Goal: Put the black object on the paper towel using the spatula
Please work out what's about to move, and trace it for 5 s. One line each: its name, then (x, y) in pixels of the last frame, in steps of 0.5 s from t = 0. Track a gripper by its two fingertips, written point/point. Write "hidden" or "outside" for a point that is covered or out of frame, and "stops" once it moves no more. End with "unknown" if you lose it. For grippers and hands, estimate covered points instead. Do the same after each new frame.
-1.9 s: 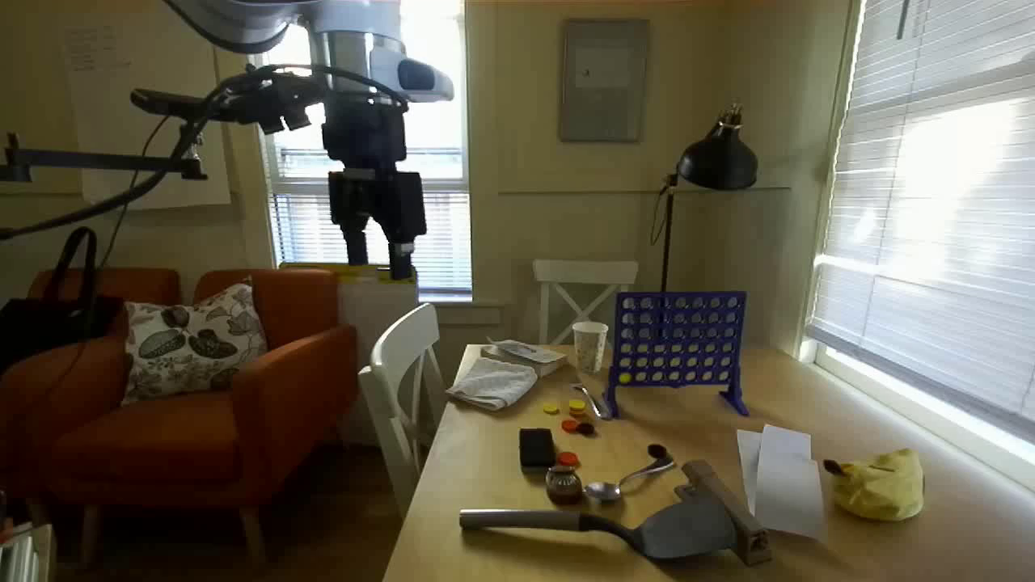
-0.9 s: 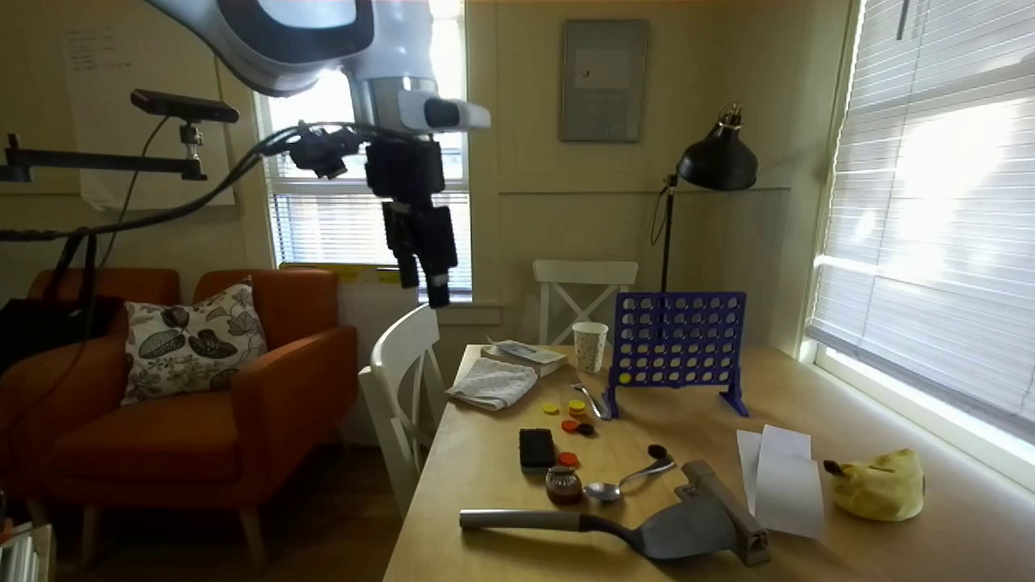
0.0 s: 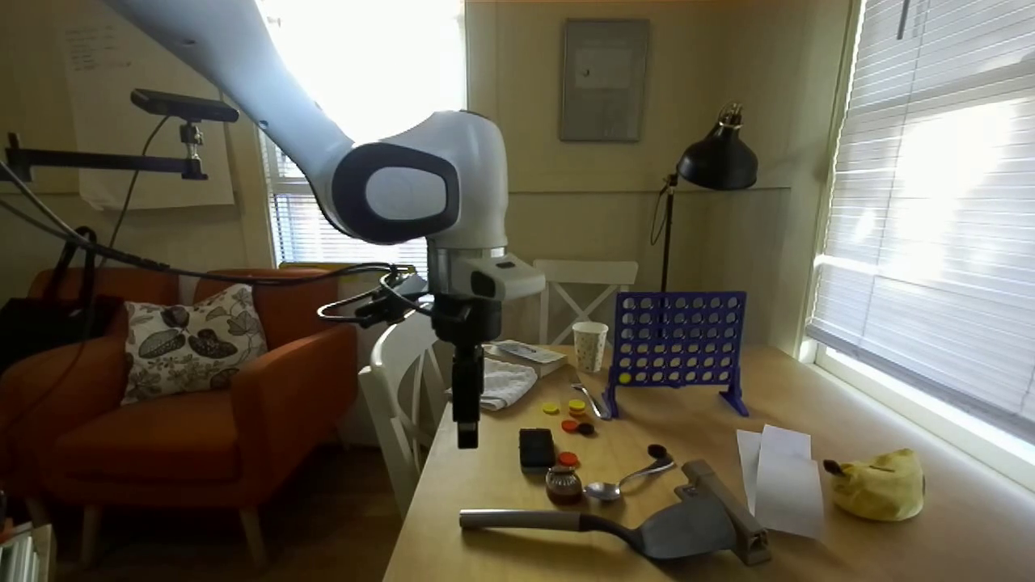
grey spatula with metal handle: (615, 527) (615, 527) (615, 527) (615, 527) (615, 527) (613, 532) (576, 490) (483, 420) (438, 391) (427, 384) (412, 370)
gripper: (470, 445)/(473, 409) (458, 479)/(471, 437) (487, 513)/(508, 467) (521, 527)/(537, 479) (530, 540)/(541, 502) (540, 539)/(544, 526) (512, 507)/(514, 495) (420, 433)/(419, 423) (386, 405)/(382, 395) (385, 405)/(381, 396) (375, 389)/(370, 379)

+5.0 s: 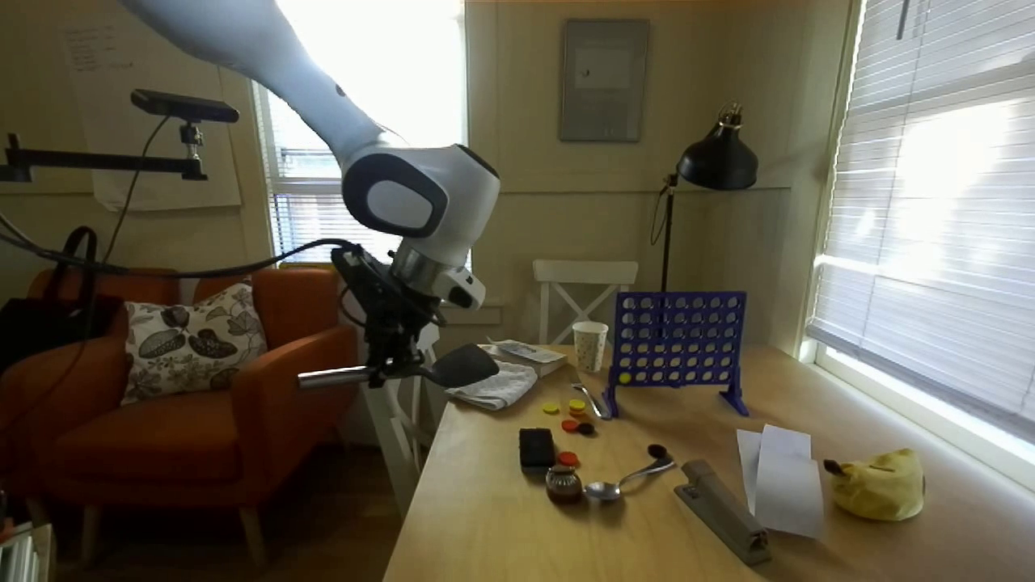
grey spatula with metal handle: (412, 370) (414, 373) (438, 388) (451, 408) (467, 415) (471, 418) (474, 424) (475, 430) (450, 421) (419, 408) (404, 401)
black and grey rectangular sponge: (537, 449) (537, 449) (537, 449) (537, 449) (537, 449) (538, 453) (543, 465) (549, 474) (552, 478) stops
round wooden scrub brush: (564, 485) (564, 485) (564, 485) (564, 485) (564, 485) (564, 486) (571, 498) (574, 511) (575, 517) stops
gripper: (375, 389)/(370, 379) (377, 392)/(371, 382) (404, 403)/(399, 393) (415, 424)/(410, 414) (432, 431)/(427, 421) (434, 429)/(432, 419) (427, 431)/(426, 421) (427, 438)/(427, 427) (427, 450)/(427, 439) (376, 424)/(375, 414) (357, 403)/(357, 392)

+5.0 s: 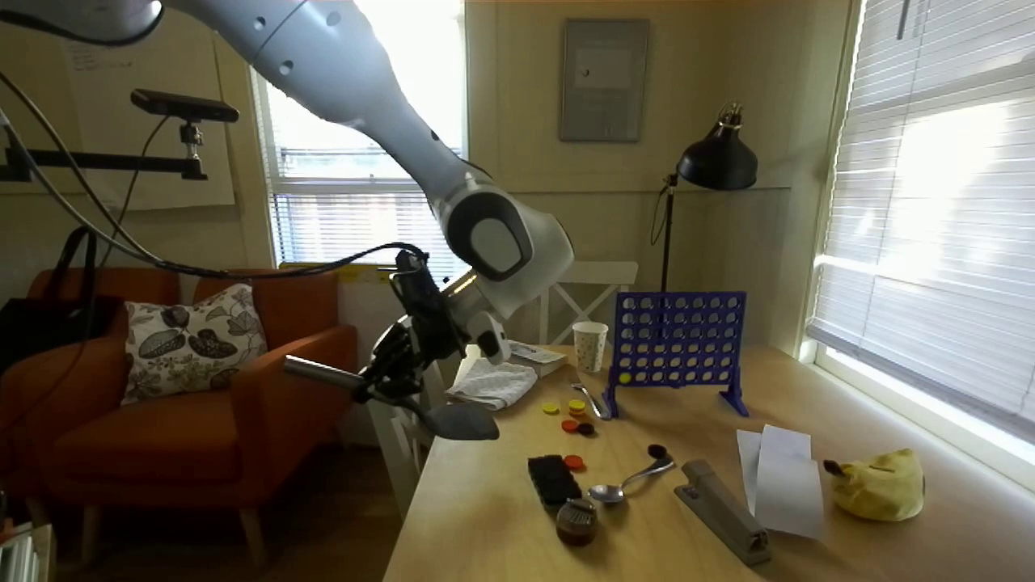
grey spatula with metal handle: (404, 401) (417, 428) (449, 439) (475, 438) (487, 434) (508, 437) (522, 444) (532, 451) (525, 442) (513, 428) (486, 409)
black and grey rectangular sponge: (555, 482) (555, 482) (560, 481) (574, 478) (580, 477) (590, 477) (599, 477) (608, 474) (605, 454) (598, 429) (583, 407)
gripper: (357, 403)/(357, 392) (368, 429)/(368, 418) (401, 437)/(401, 427) (426, 432)/(427, 422) (437, 421)/(440, 412) (453, 423)/(457, 414) (466, 433)/(471, 424) (479, 441)/(483, 432) (471, 458)/(474, 450) (461, 439)/(462, 432) (440, 420)/(440, 412)

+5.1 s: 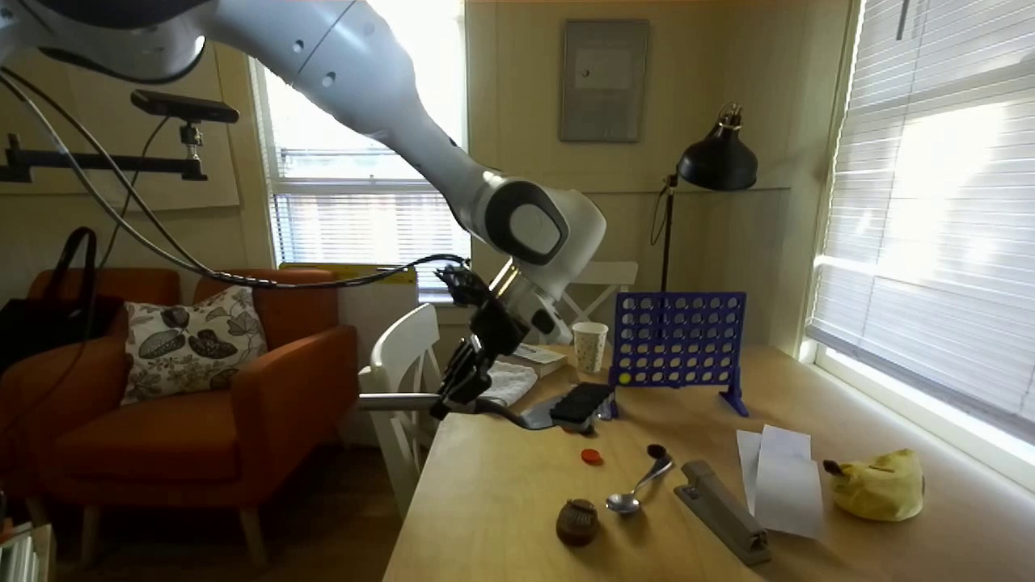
grey spatula with metal handle: (482, 406) (465, 404) (462, 405) (484, 404) (532, 401) (559, 404) (577, 412) (633, 426) (635, 433) (632, 436) (622, 428)
black and grey rectangular sponge: (581, 404) (572, 398) (568, 399) (591, 397) (636, 393) (659, 398) (676, 404) (721, 409) (723, 420) (720, 430) (713, 430)
gripper: (437, 419)/(436, 411) (422, 418)/(419, 411) (419, 417)/(416, 410) (435, 421)/(432, 413) (488, 407)/(484, 400) (516, 419)/(510, 412) (533, 429)/(526, 421) (588, 453)/(579, 444) (599, 458)/(589, 449) (580, 460)/(571, 448) (567, 444)/(561, 430)

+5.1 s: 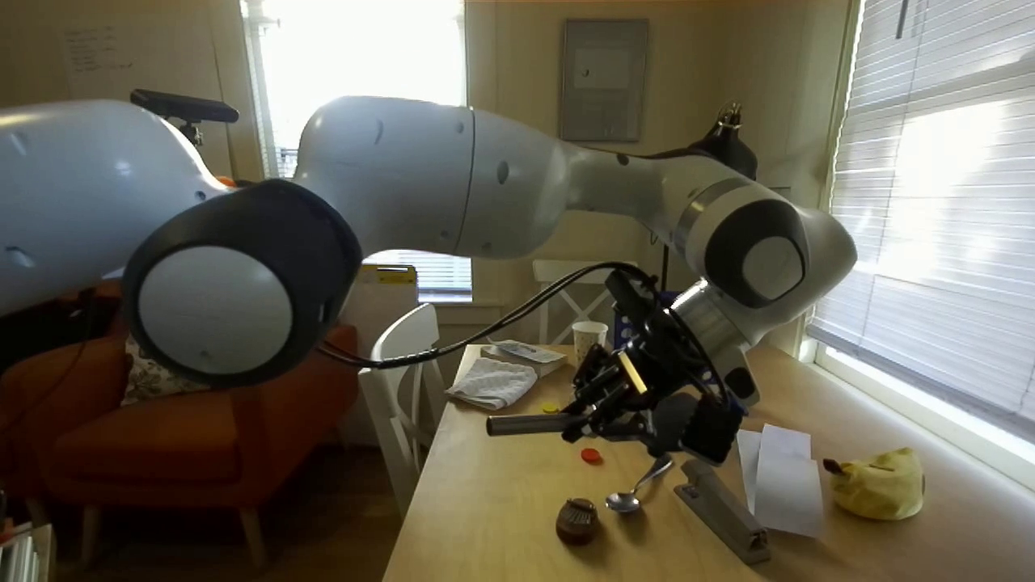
grey spatula with metal handle: (621, 427) (617, 408) (625, 386) (634, 373) (645, 377) (664, 398) (640, 414) (613, 427) (601, 442) (597, 455) (598, 461)
black and grey rectangular sponge: (712, 430) (717, 440) (759, 486) (788, 516) stops
gripper: (566, 443)/(560, 428) (560, 422)/(555, 407) (568, 396)/(565, 381) (583, 389)/(581, 375) (596, 403)/(591, 392) (630, 436)/(622, 428) (615, 449)/(605, 442) (587, 460)/(575, 453) (582, 474)/(569, 467) (578, 487)/(566, 480) (604, 458)/(570, 441)

